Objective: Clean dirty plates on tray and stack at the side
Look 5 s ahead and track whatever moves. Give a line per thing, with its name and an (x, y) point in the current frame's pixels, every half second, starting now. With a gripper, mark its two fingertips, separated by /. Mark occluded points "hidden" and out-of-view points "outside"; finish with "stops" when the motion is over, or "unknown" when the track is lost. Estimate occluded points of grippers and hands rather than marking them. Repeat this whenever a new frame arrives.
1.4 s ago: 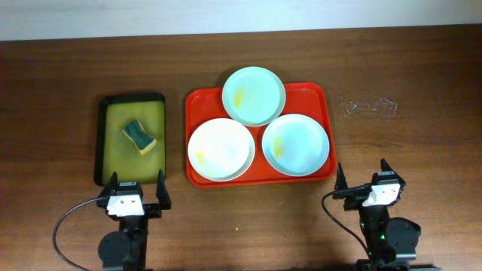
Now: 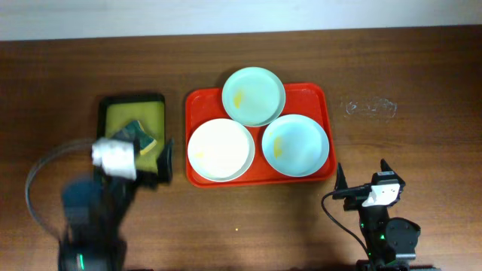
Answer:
green and yellow sponge: (139, 136) (140, 138) (140, 140) (139, 143) (138, 145) (126, 120) (169, 123) (219, 141) (224, 146) (229, 151) (231, 154)
robot's left gripper: (123, 132)/(168, 140) (121, 134)/(148, 112) (137, 148)/(151, 140) (113, 134)/(142, 117) (125, 145)/(143, 135) (130, 128)/(130, 128) (131, 130)/(131, 130) (224, 155)/(235, 155) (178, 124)/(214, 117) stops
robot's right gripper: (340, 164)/(380, 161) (340, 164)/(381, 161) (340, 164)/(381, 161) (340, 164)/(381, 161) (340, 164)/(381, 161) (340, 164)/(380, 161) (340, 164)/(380, 161) (340, 164)/(380, 161) (340, 164)/(381, 161) (340, 164)/(381, 161) (335, 150)/(371, 132)

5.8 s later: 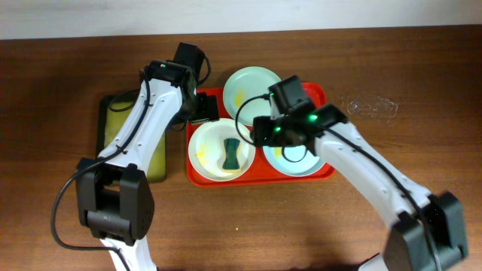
green and yellow sponge: (231, 154) (231, 154) (231, 154) (231, 154) (231, 155) (206, 147) (216, 141) (219, 149) (215, 147) (206, 146) (176, 143)
white plate: (221, 150) (221, 150) (221, 150) (221, 150) (221, 150) (221, 146) (220, 146) (219, 147) (219, 148) (219, 149) (217, 139)
robot's left gripper: (175, 124)/(211, 117) (176, 124)/(212, 117) (186, 122)/(203, 120) (211, 155)/(229, 155) (228, 155)/(233, 155) (199, 143)/(199, 143) (223, 131)/(223, 131) (212, 138)/(212, 138) (193, 151)/(193, 151) (217, 146)/(217, 146) (179, 129)/(179, 129)
robot's right gripper: (251, 135)/(271, 135) (248, 149)/(258, 149) (250, 148)/(252, 148) stops

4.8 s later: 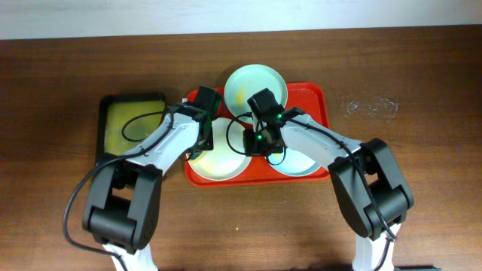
green and yellow sponge: (197, 150) (143, 133) (142, 135) (141, 136) (147, 134) (149, 133) (151, 132) (157, 132) (191, 132) (196, 130) (201, 127)
white plate: (219, 149) (215, 124) (233, 111) (290, 93) (368, 105) stops
pale green plate: (256, 93) (256, 93) (256, 93) (256, 93) (256, 93) (255, 94) (246, 102) (219, 132) stops
robot's left gripper: (189, 145)/(189, 145) (137, 125)/(137, 125) (131, 128)/(131, 128) (133, 129)/(133, 129) (138, 127)/(138, 127) (140, 126)/(140, 126) (143, 124)/(143, 124) (143, 124)/(143, 124) (185, 123)/(185, 123) (212, 130)/(212, 130) (221, 115)/(221, 115)
robot's right gripper: (250, 151)/(251, 151) (241, 113)/(241, 113) (249, 107)/(249, 107) (322, 92)/(323, 92) (399, 115)/(400, 116) (291, 78)/(310, 80) (271, 95)/(271, 95) (240, 116)/(249, 114) (249, 126)/(249, 126) (251, 130)/(251, 130) (249, 131)/(249, 131)

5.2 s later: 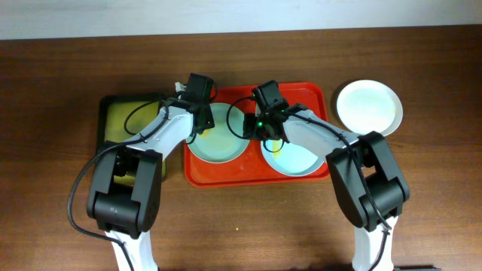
green and yellow sponge: (203, 126) (202, 137) (178, 133) (155, 129) (150, 131) (151, 131) (155, 130) (189, 132) (211, 133) (213, 134) (218, 135)
pale green plate: (218, 132) (218, 134) (225, 135) (234, 120) (246, 105) (347, 107) (369, 107) stops
light blue plate: (294, 145) (293, 145) (293, 145) (293, 145) (293, 145) (293, 145) (293, 145) (293, 145) (289, 145) (276, 143) (258, 142)
robot's left gripper: (197, 119)/(197, 119) (224, 137)/(224, 137) (175, 119)/(175, 119) (140, 123)/(140, 123) (142, 124)/(142, 124) (144, 124)/(144, 124) (144, 123)/(144, 123) (207, 123)/(207, 123) (209, 122)/(209, 122) (209, 122)/(209, 122) (217, 124)/(217, 124)
robot's right gripper: (249, 131)/(249, 131) (248, 132)/(248, 132) (249, 132)/(249, 132) (263, 113)/(263, 113) (248, 91)/(248, 91) (409, 106)/(409, 107) (313, 111)/(327, 115) (295, 132)/(312, 135) (316, 143)/(331, 146) (305, 138)/(318, 139) (287, 141)/(289, 141)

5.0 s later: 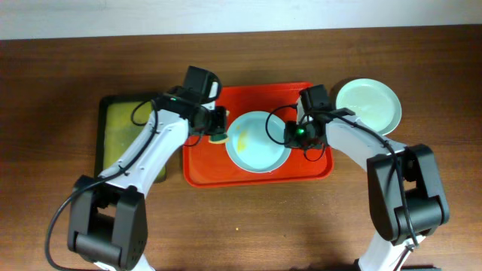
green and yellow sponge: (218, 135) (239, 137) (241, 142) (238, 146) (236, 145) (230, 143) (224, 140) (238, 141) (239, 140) (232, 141) (219, 143)
light blue plate: (258, 142) (242, 143) (242, 143) (242, 143) (242, 143) (241, 143) stops
robot's left gripper: (217, 124)/(217, 124) (238, 131)/(238, 131) (238, 136)/(238, 136) (237, 138)/(237, 138) (236, 138)/(236, 138) (244, 136)/(244, 136) (212, 130)/(212, 130) (221, 141)/(221, 141) (238, 131)/(238, 131) (211, 121)/(211, 121) (210, 137)/(210, 137)
robot's right gripper: (287, 141)/(289, 141) (272, 145)/(273, 145) (272, 144)/(273, 145) (272, 144)/(272, 144) stops

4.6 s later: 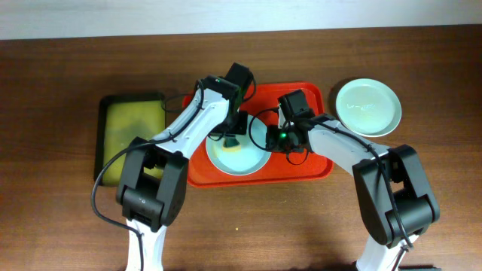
green and yellow sponge: (231, 142) (216, 144) (222, 148) (228, 153) (217, 147) (240, 141) (234, 146) (202, 144) (170, 142) (139, 140) (139, 140)
light blue plate: (239, 144) (236, 143) (237, 144) (238, 144) (236, 143) (237, 145) (238, 145) (238, 145) (238, 146) (239, 146) (240, 131)
robot's left gripper: (229, 131)/(229, 131) (208, 135)/(208, 135) (235, 135)/(235, 135) (219, 125)/(219, 125) (207, 138)/(207, 138) (239, 130)/(239, 130) (231, 137)/(231, 137) (179, 118)/(179, 118) (139, 136)/(139, 136) (102, 122)/(131, 96) (101, 122)/(131, 96)
robot's right gripper: (270, 144)/(270, 144) (268, 144)/(268, 145) (270, 144)/(270, 144) (269, 144)/(270, 144) (267, 144)/(267, 144) (269, 144)/(269, 144) (269, 144)/(269, 144) (269, 144)/(269, 144) (269, 144)/(269, 144) (270, 145)/(270, 145) (250, 110)/(250, 110)

